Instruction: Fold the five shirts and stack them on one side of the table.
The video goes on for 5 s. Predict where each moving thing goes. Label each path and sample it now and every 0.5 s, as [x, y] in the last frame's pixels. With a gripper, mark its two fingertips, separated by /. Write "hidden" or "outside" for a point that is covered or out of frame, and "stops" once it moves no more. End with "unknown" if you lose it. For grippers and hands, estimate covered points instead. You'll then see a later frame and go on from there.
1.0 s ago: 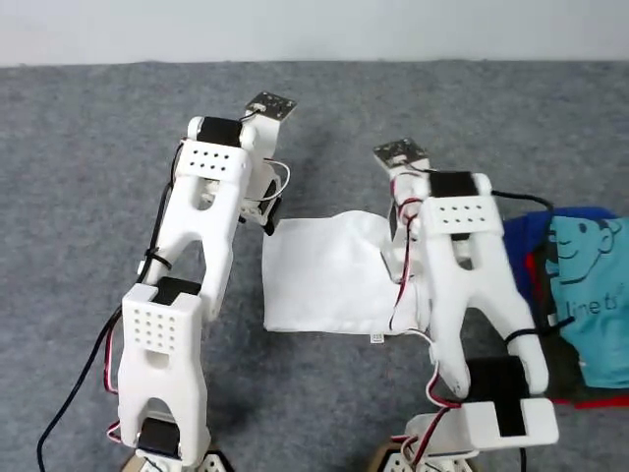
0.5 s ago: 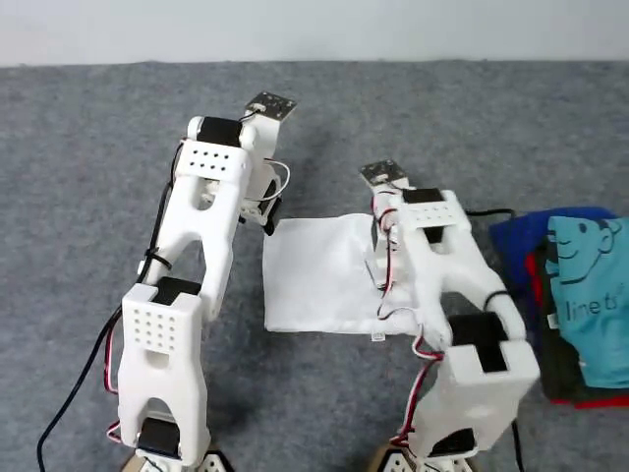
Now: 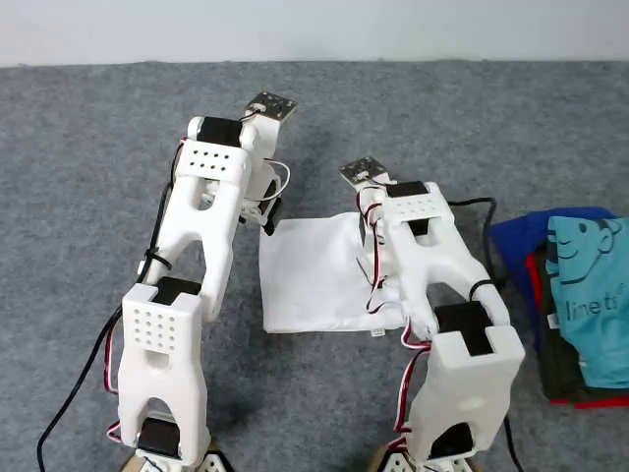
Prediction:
folded white shirt: [344, 273] [428, 244] [512, 214] [597, 185] [616, 262] [621, 294] [621, 298] [619, 299] stops
left gripper: [270, 235]/[266, 232] [270, 236]/[266, 233] [270, 237]/[266, 233] [269, 238]/[265, 234] [268, 246]/[265, 242] [268, 248]/[264, 244] [260, 254]/[256, 250] [252, 260]/[248, 256] [244, 266]/[240, 262] stops
right gripper: [365, 265]/[374, 270] [439, 251]/[448, 257] [514, 238]/[522, 243] [589, 224]/[596, 229] outside outside outside outside [581, 294]/[598, 305] [460, 300]/[479, 305] [397, 332]/[411, 329]

